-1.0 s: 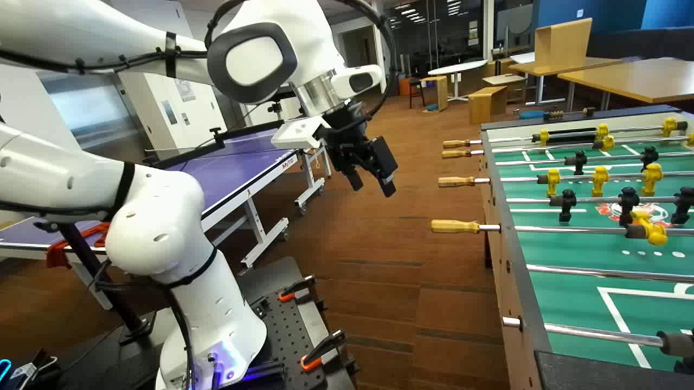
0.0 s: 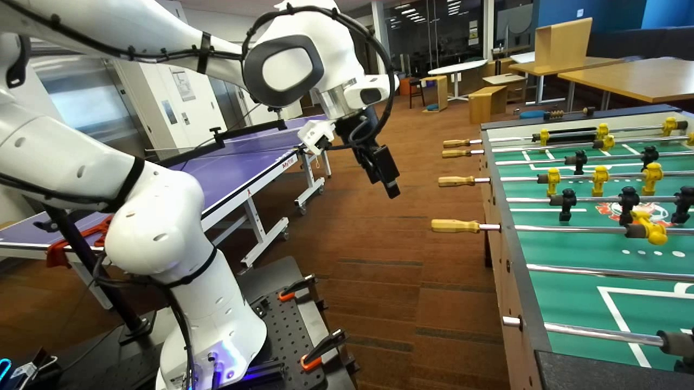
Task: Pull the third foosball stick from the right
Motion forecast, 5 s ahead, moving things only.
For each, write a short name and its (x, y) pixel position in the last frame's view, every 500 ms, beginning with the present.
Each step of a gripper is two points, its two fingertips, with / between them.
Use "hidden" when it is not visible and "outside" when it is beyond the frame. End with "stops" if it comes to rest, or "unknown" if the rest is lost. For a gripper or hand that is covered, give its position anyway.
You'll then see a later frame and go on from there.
gripper: (396, 195)/(377, 182) (420, 208)/(414, 189) (439, 217)/(440, 197) (438, 216)/(439, 197) (436, 217)/(439, 197) (438, 225)/(440, 206) (448, 232)/(449, 214) (456, 236)/(456, 217) (455, 235)/(455, 222) (454, 233)/(454, 226) (447, 232)/(447, 225)

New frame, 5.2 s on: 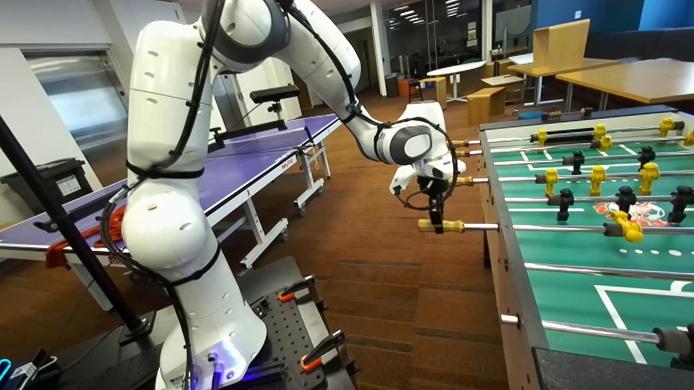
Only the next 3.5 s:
foosball rod with wooden handle: (555, 227) (547, 227) (539, 227) (531, 227) stops
gripper: (440, 232)/(440, 225) (422, 231)/(423, 225) (405, 231)/(406, 225) (388, 230)/(390, 224) (374, 230)/(377, 223) (356, 225)/(359, 214) (368, 188)/(368, 176) (384, 168)/(381, 156)

